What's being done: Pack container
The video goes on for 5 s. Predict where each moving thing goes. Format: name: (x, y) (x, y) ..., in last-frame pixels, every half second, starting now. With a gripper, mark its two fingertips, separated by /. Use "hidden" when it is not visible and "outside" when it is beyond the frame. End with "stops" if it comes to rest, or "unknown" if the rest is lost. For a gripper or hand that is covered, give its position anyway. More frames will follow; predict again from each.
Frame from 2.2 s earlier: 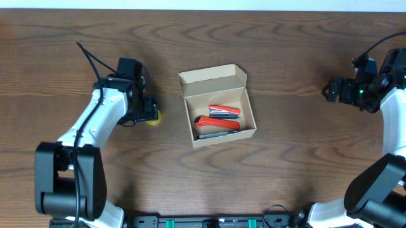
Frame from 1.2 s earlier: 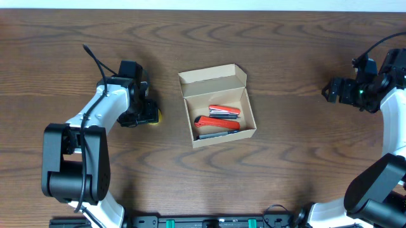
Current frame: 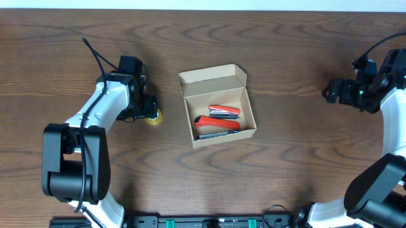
yellow tape roll: (154, 117) (151, 118) (154, 107) (166, 100) (201, 114) (206, 125) (205, 131) stops
robot's left gripper: (131, 115)/(153, 114) (133, 120)/(151, 119) (146, 120)/(147, 120) (155, 93)/(156, 94) (199, 110)/(199, 112) (203, 118)/(204, 119) (199, 121)/(205, 131) (193, 92)/(208, 116) (130, 54)/(152, 60) (94, 43)/(94, 43) (119, 63)/(119, 63)
robot's right gripper: (324, 93)/(354, 98) (325, 93)/(354, 98) (325, 93)/(353, 98) (363, 98)/(390, 116) (369, 99)/(394, 120) (364, 98)/(388, 117) (355, 95)/(379, 112) (354, 95)/(379, 111) (315, 66)/(327, 64) (329, 33)/(329, 33) (301, 43)/(301, 43)

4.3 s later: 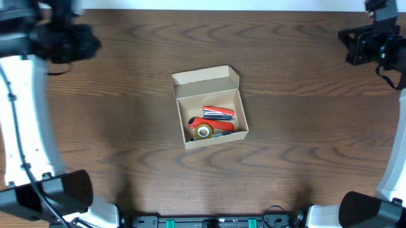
cardboard box with lid: (209, 107) (209, 107) (209, 107) (209, 107) (209, 107) (209, 107) (209, 107) (209, 107) (210, 104) (210, 101) (211, 98)
robot's left gripper: (96, 44)/(97, 44) (111, 51)/(111, 51) (134, 76)/(134, 76) (156, 100)/(156, 99) (162, 103)/(162, 103) (173, 99)/(173, 99) (174, 101)/(174, 101) (176, 98)/(176, 98) (184, 93)/(184, 93) (184, 93)/(184, 93) (182, 87)/(182, 87)
robot's right gripper: (340, 33)/(340, 33) (311, 35)/(311, 35) (277, 56)/(277, 56) (261, 73)/(261, 73) (249, 91)/(249, 91) (239, 92)/(239, 92) (238, 95)/(238, 95) (238, 89)/(238, 89) (232, 87)/(232, 87) (231, 85)/(231, 85) (233, 78)/(233, 78)

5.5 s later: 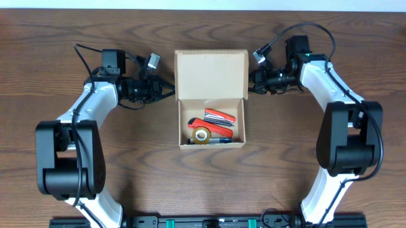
cardboard box with lid: (211, 99) (212, 123) stops
robot's left gripper: (178, 90)/(178, 90) (178, 91)/(178, 91) (144, 103)/(147, 103) (96, 103)/(118, 101) (94, 103)/(115, 101) (93, 101)/(115, 99) (93, 103)/(115, 101) (93, 103)/(115, 101) (90, 101)/(123, 99) (95, 102)/(124, 99) (85, 110)/(121, 109)
robot's right gripper: (237, 86)/(237, 86) (236, 87)/(236, 87) (256, 65)/(256, 65) (231, 80)/(231, 80) (227, 108)/(227, 108) (220, 127)/(220, 127) (218, 134)/(218, 134) (219, 137)/(219, 137) (217, 76)/(247, 72) (283, 57)/(317, 57) (292, 87)/(328, 88)

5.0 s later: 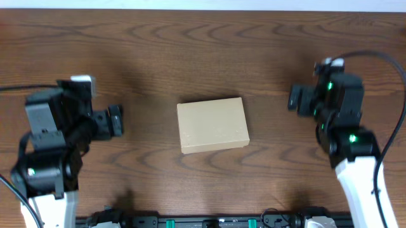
robot's left gripper: (85, 110)/(121, 109) (98, 133)/(132, 133) (94, 118)/(130, 124) (100, 121)/(135, 129) (102, 127)/(136, 135) (107, 140)/(139, 148) stops
robot's right gripper: (292, 87)/(328, 88) (290, 113)/(325, 114) (291, 118)/(323, 119) (288, 120)/(322, 121) (288, 121)/(322, 122) (288, 124)/(322, 125) (291, 97)/(329, 97) (287, 113)/(323, 112) (285, 121)/(320, 119) (281, 128)/(314, 126) (281, 128)/(315, 126)

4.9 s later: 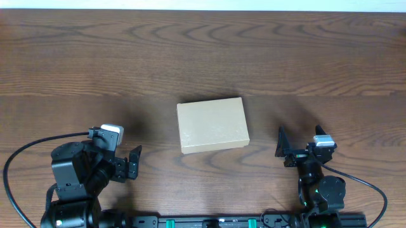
robot's left gripper: (107, 140)/(139, 148) (107, 140)/(139, 148) (102, 127)/(137, 136) (96, 116)/(134, 123) (96, 122)/(132, 126) (99, 127)/(133, 130) stops

